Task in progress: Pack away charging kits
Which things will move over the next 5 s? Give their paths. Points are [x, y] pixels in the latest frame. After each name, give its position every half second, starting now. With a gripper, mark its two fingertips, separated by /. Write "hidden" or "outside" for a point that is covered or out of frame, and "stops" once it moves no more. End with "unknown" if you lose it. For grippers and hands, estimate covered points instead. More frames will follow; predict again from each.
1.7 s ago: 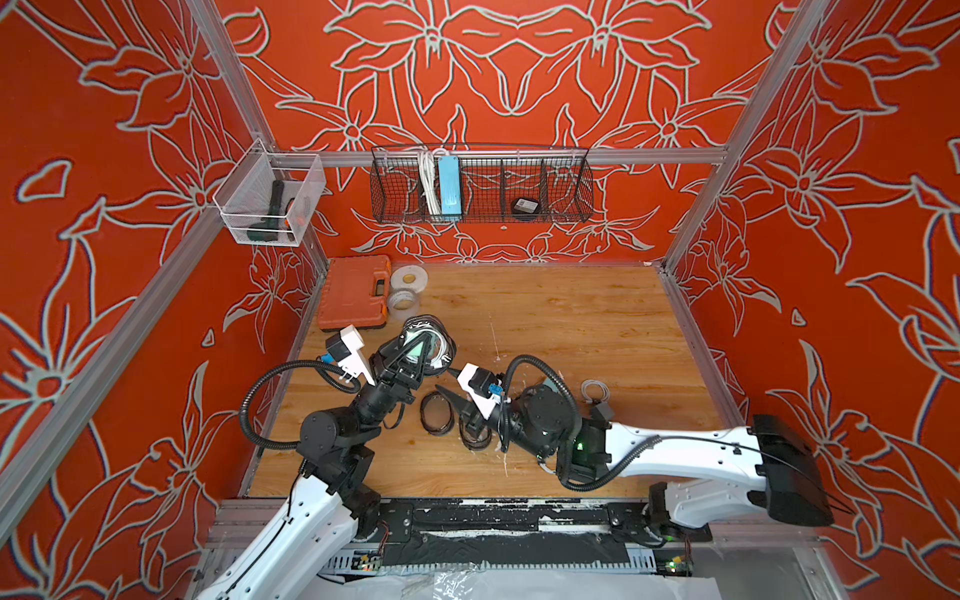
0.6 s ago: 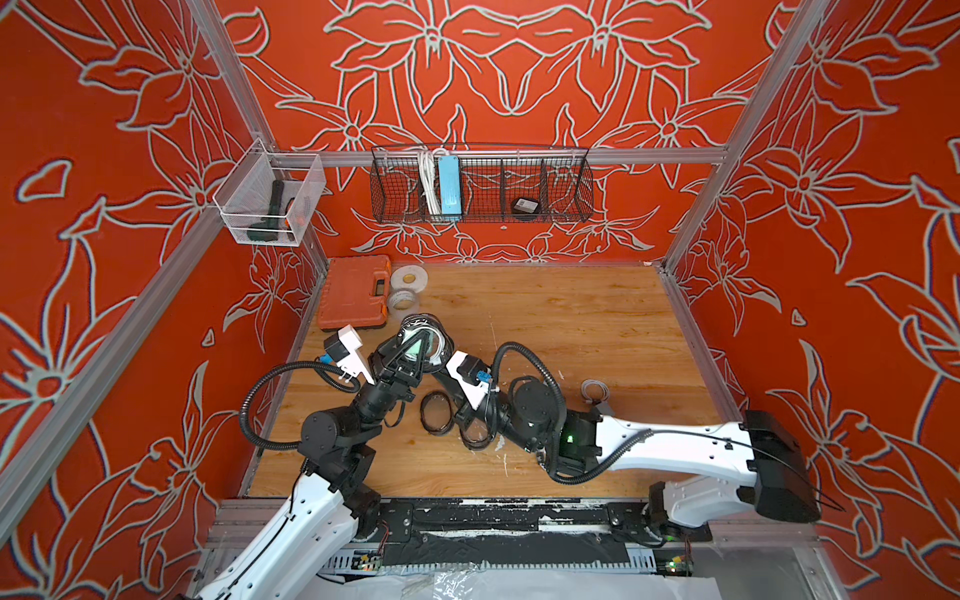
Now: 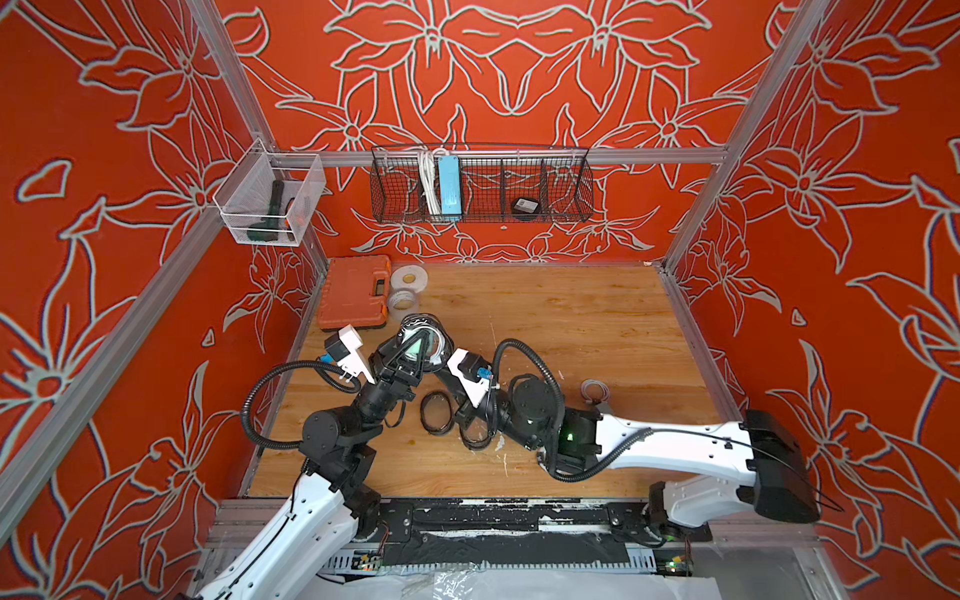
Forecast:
black-rimmed clear pouch with green charger and cable: [425, 342] [438, 346] [451, 351] [464, 355] [470, 353] [475, 349] [503, 338] [512, 323] [517, 307] [515, 302] [512, 301]
left gripper: [418, 331]/[427, 340] [432, 336]/[440, 344] [446, 342]/[452, 351] [463, 346]/[468, 354] [472, 345]/[477, 353] [480, 342]/[485, 351] [487, 333]/[496, 355] [481, 321]/[497, 351] [488, 320]/[511, 357] [492, 308]/[520, 343] [499, 305]/[520, 325]
right gripper: [438, 357]/[434, 369] [459, 359]/[455, 366] [476, 362]/[473, 366] [488, 356]/[485, 360] [493, 345]/[490, 350] [497, 333]/[494, 339] [525, 323]/[522, 329] [533, 308]/[530, 314] [542, 298]/[538, 306] stops

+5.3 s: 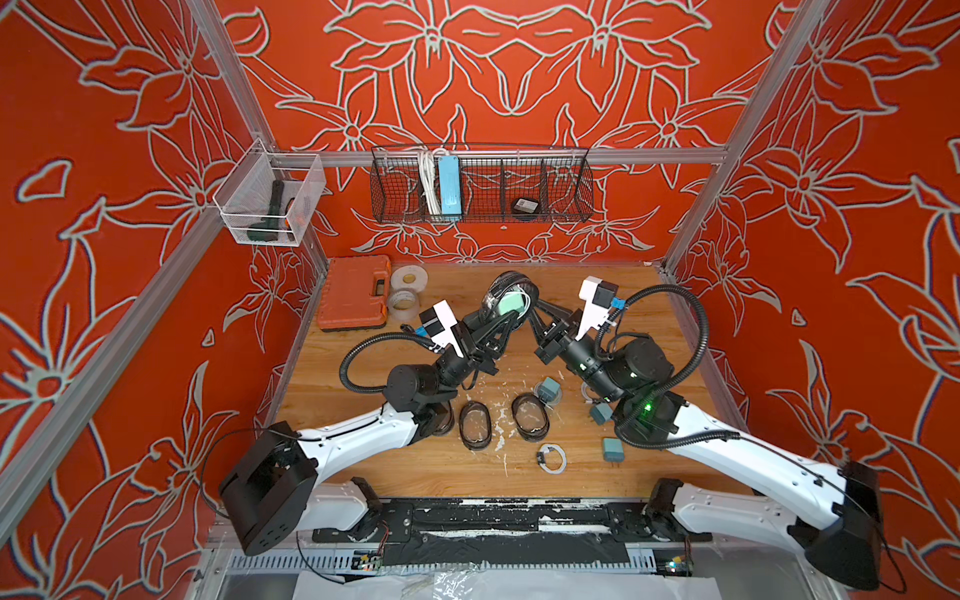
black-rimmed clear pouch with green charger and cable: [511, 300] [511, 316] [499, 346] [498, 343] [502, 342] [509, 342] [509, 351] [498, 353] [491, 343] [484, 333] [483, 325]
left gripper: [507, 309]/[519, 316] [507, 325]/[516, 331] [495, 354]/[502, 360] [495, 350]/[502, 357] [499, 348]/[507, 355] [507, 350]/[515, 357] [508, 356]/[515, 364] [502, 352]/[512, 360] [490, 343]/[507, 355] [479, 334]/[503, 349] [485, 330]/[500, 339]
right gripper: [535, 300]/[531, 309] [537, 318]/[534, 325] [525, 337]/[522, 343] [512, 327]/[509, 333] [507, 322]/[505, 328] [520, 320]/[519, 326] [524, 330]/[523, 336] [515, 328]/[513, 334] [510, 318]/[508, 324] [505, 307]/[502, 313] [505, 300]/[502, 307]

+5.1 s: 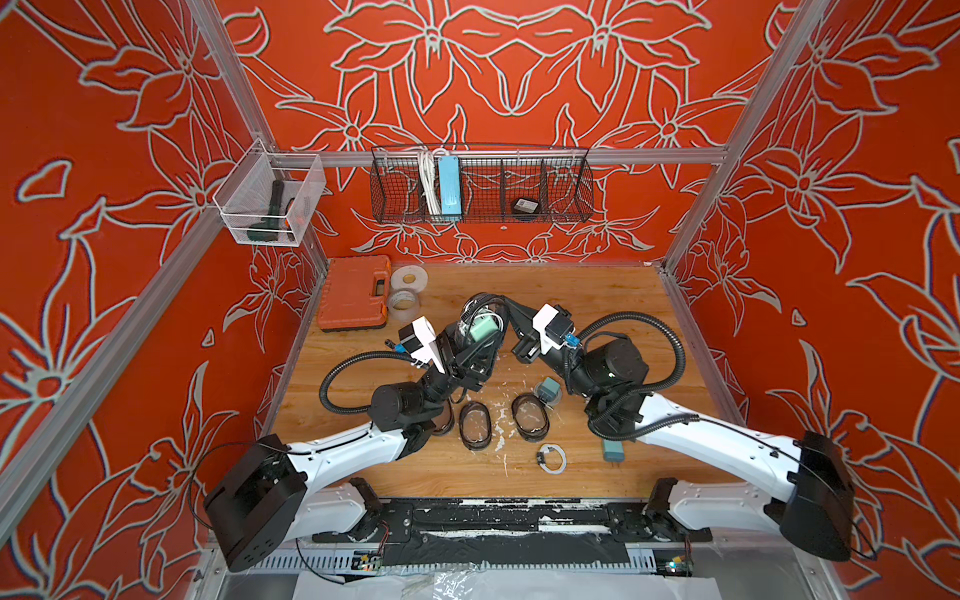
black-rimmed clear pouch with green charger and cable: [483, 324] [494, 319] [497, 339] [504, 349] [511, 354] [488, 353] [454, 347] stops
left gripper: [489, 330]/[499, 336] [498, 324]/[506, 330] [502, 345]/[509, 351] [507, 353]/[513, 359] [515, 356]/[521, 364] [488, 352]/[494, 362] [447, 344]/[452, 354] [446, 329]/[454, 340] [441, 313]/[455, 326] [451, 331]/[461, 346] [502, 378]/[507, 394]
right gripper: [506, 298]/[502, 306] [519, 298]/[516, 306] [518, 319]/[516, 325] [523, 325]/[522, 331] [528, 329]/[526, 335] [536, 329]/[525, 351] [559, 328]/[531, 365] [608, 323]/[574, 340] [572, 326]/[574, 351] [590, 349]/[590, 373] [609, 355]/[605, 378]

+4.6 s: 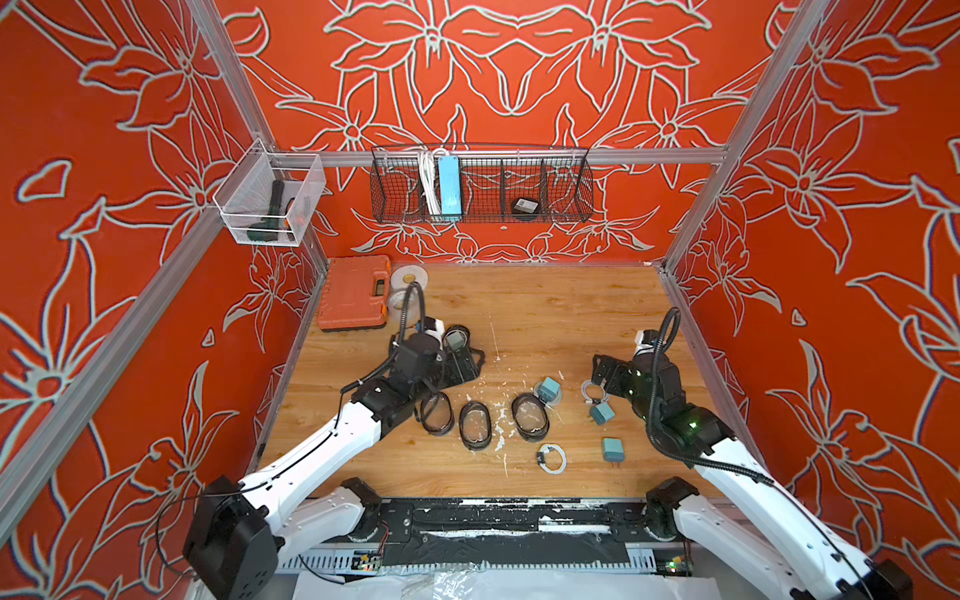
black-rimmed clear oval pouch: [530, 415] [530, 415] [530, 415] [524, 418] [519, 420] [514, 418] [512, 403] [510, 393] [507, 392] [500, 395] [505, 401]
coiled white cable: [552, 459] [552, 459] [552, 459] [552, 459] [552, 459] [552, 459] [552, 459] [552, 459] [552, 459] [552, 458] [546, 425]
left gripper: [474, 349]/[478, 371] [512, 388]/[517, 402] [545, 417]/[549, 426] [540, 419]/[545, 428] [533, 423]/[537, 432] [519, 424]/[523, 432] [518, 402]/[516, 415] [517, 385]/[511, 402] [514, 384]/[509, 401] [508, 387]/[503, 404] [508, 391]/[505, 408]
right gripper: [594, 355]/[593, 379] [614, 355]/[609, 377] [630, 355]/[622, 375] [629, 355]/[621, 375] [628, 356]/[619, 375] [624, 361]/[616, 381] [588, 399]/[587, 422] [561, 432]/[566, 457] [557, 449]/[564, 471] [550, 450]/[555, 465] [557, 423]/[559, 432]

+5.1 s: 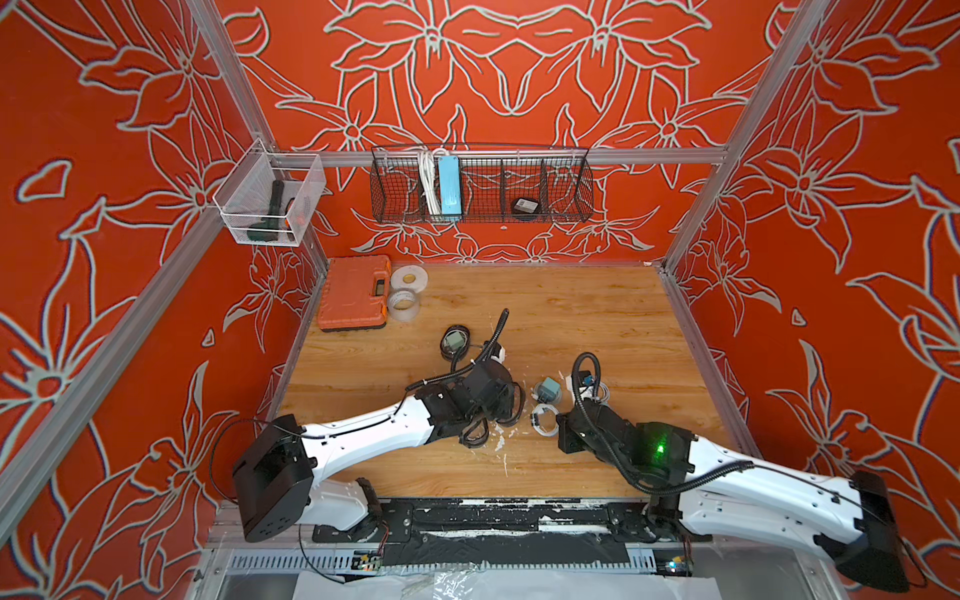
coiled white cable: [545, 420] [531, 406] [528, 412] [525, 412] [522, 411] [521, 411] hidden hidden hidden hidden [512, 403]
right gripper: [558, 418]/[559, 427] [542, 405]/[543, 415] [535, 406]/[537, 417] [531, 407]/[533, 418] [527, 408]/[529, 418] [524, 407]/[526, 417] [522, 403]/[523, 415] [520, 400]/[521, 412] [520, 397]/[522, 410] stops

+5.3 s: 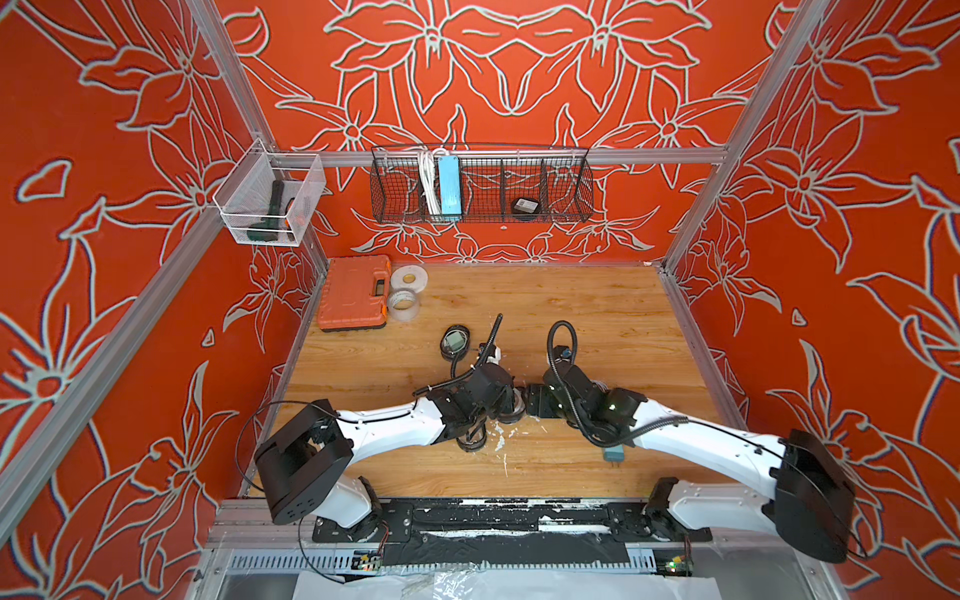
teal charger block: [612, 449] [612, 449] [612, 449] hidden hidden [553, 422] [522, 404] hidden hidden hidden hidden
right gripper: [526, 388]/[528, 412] [587, 408]/[579, 428] [590, 421]/[584, 442] [573, 426]/[572, 449] [571, 430]/[571, 452] [549, 412]/[550, 432] [519, 395]/[522, 414] stops

